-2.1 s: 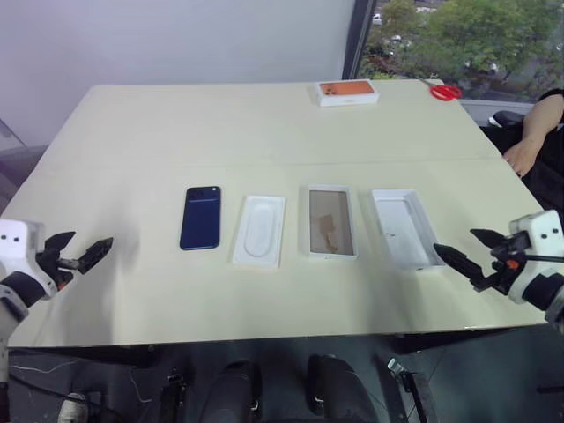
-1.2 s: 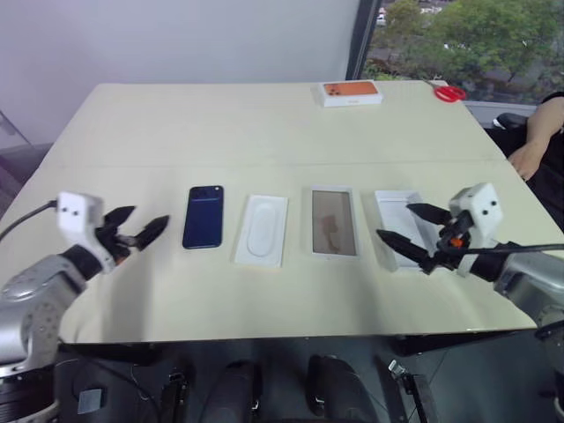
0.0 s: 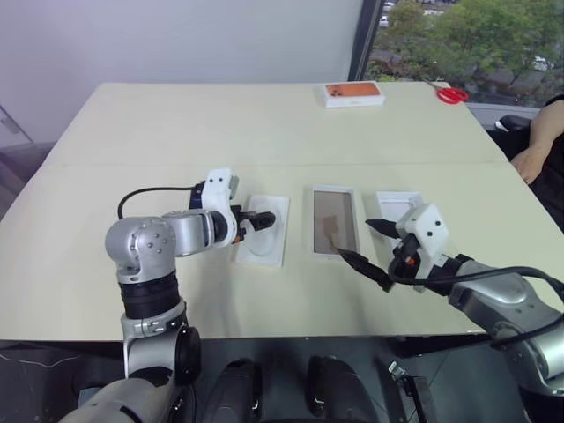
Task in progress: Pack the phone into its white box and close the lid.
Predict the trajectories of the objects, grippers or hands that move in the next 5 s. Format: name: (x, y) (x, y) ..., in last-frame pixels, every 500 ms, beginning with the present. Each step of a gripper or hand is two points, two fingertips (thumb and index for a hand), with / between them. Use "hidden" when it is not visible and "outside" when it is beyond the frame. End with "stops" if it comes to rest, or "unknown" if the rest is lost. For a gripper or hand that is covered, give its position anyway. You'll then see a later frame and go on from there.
white insert tray: (263, 230) (265, 229) (268, 229) (272, 221) (304, 207) (333, 211) (336, 212) (336, 222) (329, 220) (334, 220) (338, 221)
left gripper: (274, 217)/(271, 222) (268, 221)/(265, 226) (262, 226)/(261, 230) (259, 221)/(259, 225) (291, 205)/(289, 209) (325, 206)/(324, 210) (330, 204)/(329, 209) (323, 202)/(321, 208) (270, 184)/(272, 193) (240, 224)/(256, 249) (243, 224)/(258, 249)
right gripper: (365, 221)/(337, 249) (365, 219)/(337, 249) (364, 218)/(337, 247) (367, 216)/(339, 246) (385, 217)/(357, 248) (401, 222)/(372, 252) (401, 222)/(372, 251) (396, 218)/(369, 245) (376, 207)/(360, 223) (338, 194)/(335, 209) (343, 199)/(341, 209)
human hand: (511, 164)/(521, 181) (512, 164)/(522, 182) (513, 164)/(523, 182) (515, 165)/(526, 183) (521, 168)/(531, 187) (522, 168)/(533, 188) (523, 168)/(533, 188) (519, 167)/(530, 186) (507, 162)/(517, 178) (514, 163)/(524, 181) (507, 161)/(518, 177)

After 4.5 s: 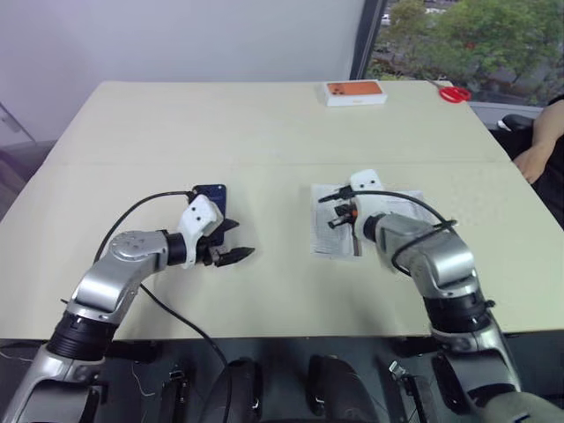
white insert tray: (334, 220) (338, 221) (341, 222) (340, 221) (340, 221) (338, 225) (329, 231) (324, 241) stops
white box base with brown interior: (337, 222) (339, 223) (340, 224) (339, 224) (339, 224) (337, 227) (329, 234) (324, 242) stops
left gripper: (240, 224)/(256, 249) (243, 224)/(258, 249) (245, 224)/(260, 249) (245, 223)/(261, 248) (245, 223)/(261, 247) (244, 222)/(260, 247) (243, 223)/(259, 247) (241, 221)/(256, 246) (236, 220)/(251, 243) (214, 215)/(221, 230) (192, 209)/(192, 218)
right gripper: (338, 194)/(335, 209) (343, 199)/(341, 209) (341, 207)/(339, 213) (323, 220)/(321, 225) (326, 225)/(325, 229) (328, 233)/(326, 237) (316, 247)/(315, 251) (320, 250)/(318, 254) (331, 220)/(330, 224) (314, 213)/(312, 217) (296, 206)/(294, 209)
human hand: (514, 163)/(524, 181) (507, 161)/(518, 177) stops

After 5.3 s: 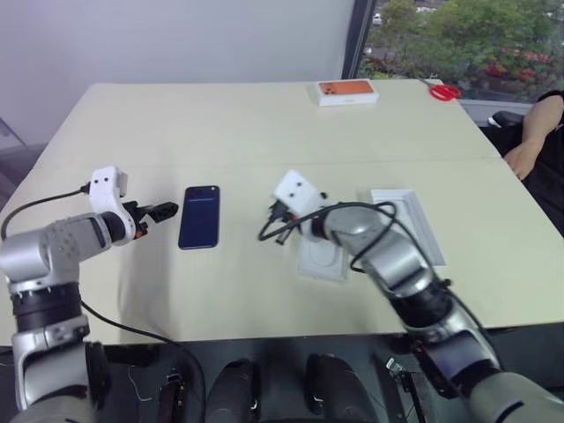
dark blue phone: (200, 217) (204, 215) (209, 213) (210, 211) (245, 213) (288, 216) (326, 220) (333, 240) stops
left gripper: (177, 206)/(174, 212) (197, 210)/(188, 221) (216, 214)/(202, 229) (214, 220)/(208, 229) (244, 225)/(241, 231) (283, 228)/(280, 234) (318, 231)/(315, 237) (323, 247)/(321, 252) (327, 244)/(325, 250) (331, 242)/(326, 248) (336, 241)/(322, 251)
right gripper: (271, 206)/(269, 210) (245, 217)/(243, 221) (219, 228)/(218, 232) (220, 230)/(219, 233) (266, 230)/(266, 233) (324, 229)/(323, 233) (375, 227)/(375, 231) (389, 233)/(388, 236) (379, 245)/(378, 248) (374, 247)/(373, 249) (374, 245)/(373, 248)
human hand: (504, 160)/(515, 176) (505, 160)/(516, 177) (506, 160)/(516, 178) (504, 159)/(514, 176) (505, 159)/(515, 176) (507, 160)/(517, 177) (510, 161)/(521, 178) (516, 164)/(526, 182) stops

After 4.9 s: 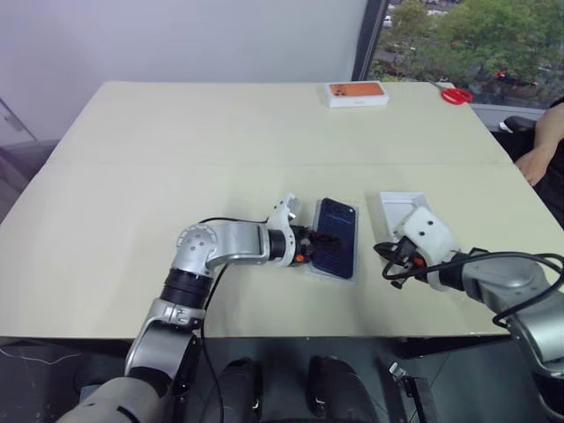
white box lid with blue phone picture: (415, 232) (415, 232) (415, 232) (415, 232) (415, 232) (415, 232) (413, 231) (413, 231) (403, 203) (332, 198) (290, 221)
left gripper: (340, 241)/(324, 251) (321, 244)/(312, 252) (302, 248)/(300, 252) (303, 259)/(303, 262) (314, 267)/(314, 270) (319, 269)/(319, 271) (303, 257)/(303, 260) (294, 261)/(294, 263) (285, 250)/(285, 252) (272, 235)/(272, 238) (270, 228)/(270, 231)
right gripper: (375, 246)/(374, 249) (370, 244)/(369, 247) (365, 241)/(364, 245) (362, 242)/(361, 246) (364, 244)/(363, 247) (368, 244)/(367, 247) (375, 231)/(374, 234) (377, 239)/(379, 243) (377, 212)/(379, 216) (314, 201)/(316, 205) (278, 213)/(283, 218)
human hand: (516, 164)/(526, 182) (515, 164)/(525, 182) (514, 163)/(525, 181) (514, 163)/(524, 181) (514, 163)/(525, 181) (515, 163)/(525, 182) (511, 162)/(522, 180) (513, 162)/(523, 180) (510, 161)/(521, 179) (508, 160)/(519, 177) (506, 159)/(517, 176)

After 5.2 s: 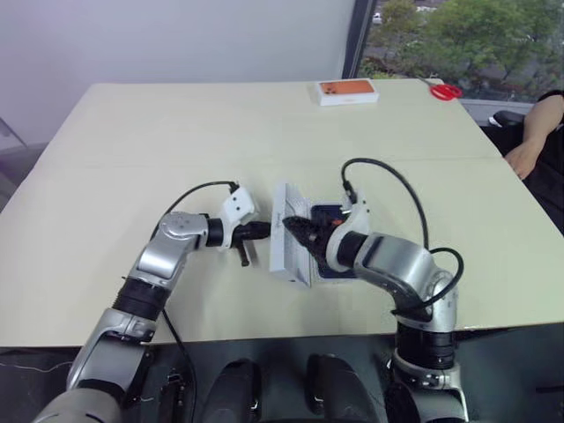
white box lid with blue phone picture: (292, 234) (327, 235) (325, 248) (331, 248) (336, 244) (340, 240) (345, 238) stops
left gripper: (273, 227)/(273, 231) (312, 234)/(312, 237) (287, 213)/(287, 216) (285, 258)/(285, 261) (296, 245)/(296, 248) (307, 233)/(307, 235) (314, 226)/(314, 228) (315, 226)/(315, 229) (315, 226)/(315, 229) (314, 223)/(314, 225) (313, 202)/(313, 204)
right gripper: (283, 220)/(288, 226) (343, 191)/(345, 197) (374, 206)/(375, 210) (369, 222)/(369, 226) (366, 225)/(366, 228) (363, 227)/(363, 231) (365, 228)/(365, 232) (365, 228)/(365, 231) (365, 227)/(365, 231) (366, 226)/(365, 230) (369, 230)/(368, 233)
human hand: (505, 159)/(516, 175) (507, 159)/(517, 175) (504, 158)/(515, 174) (516, 162)/(526, 180) (515, 162)/(526, 180) (514, 162)/(525, 180) (514, 162)/(525, 180) (515, 162)/(526, 180) (515, 162)/(526, 180) (519, 167)/(531, 185) (522, 171)/(534, 191)

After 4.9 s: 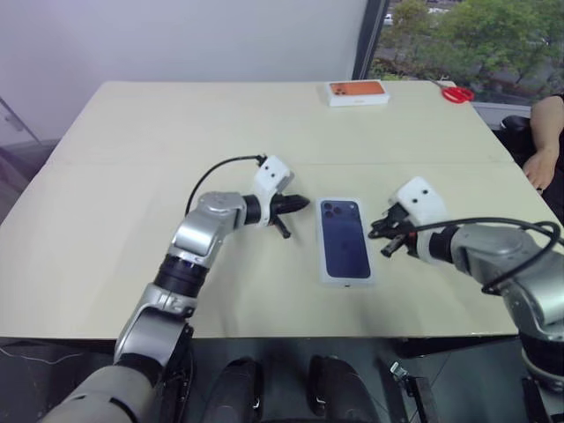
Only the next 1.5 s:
left gripper: (310, 200)/(310, 203) (324, 208)/(324, 211) (280, 187)/(280, 190) (188, 213)/(188, 215)
right gripper: (372, 223)/(371, 226) (356, 257)/(356, 261) (372, 226)/(371, 229) (391, 213)/(390, 216)
human hand: (523, 170)/(534, 189) (522, 175)/(536, 197) (513, 166)/(527, 188) (512, 161)/(527, 184)

